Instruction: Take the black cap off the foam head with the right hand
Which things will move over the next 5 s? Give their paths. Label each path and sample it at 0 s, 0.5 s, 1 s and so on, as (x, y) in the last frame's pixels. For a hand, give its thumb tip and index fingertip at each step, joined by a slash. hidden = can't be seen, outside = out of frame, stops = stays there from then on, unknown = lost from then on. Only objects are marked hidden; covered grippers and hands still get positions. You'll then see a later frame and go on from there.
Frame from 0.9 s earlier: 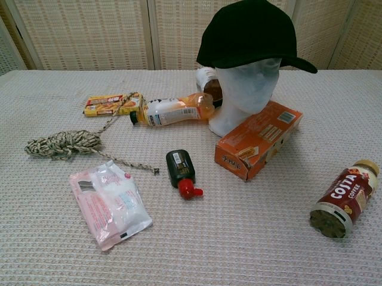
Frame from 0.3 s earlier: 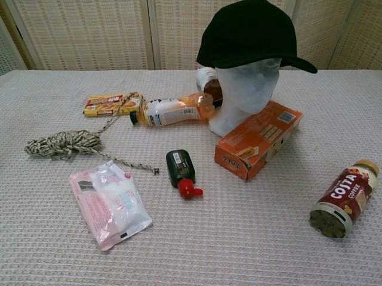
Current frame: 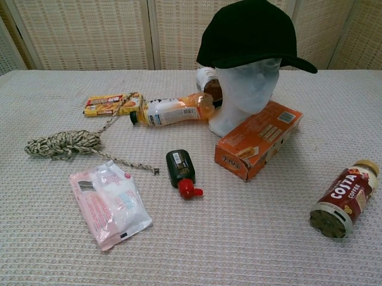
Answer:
black baseball cap: (251, 36) (251, 36) (251, 36) (250, 36) (255, 33) (265, 25) (286, 20) (331, 38) (349, 67) (345, 88) (348, 105)
right robot hand: outside (360, 95)/(356, 58) (319, 88)/(315, 52) (300, 71)/(299, 54) (301, 47)/(302, 37) outside outside outside outside outside outside

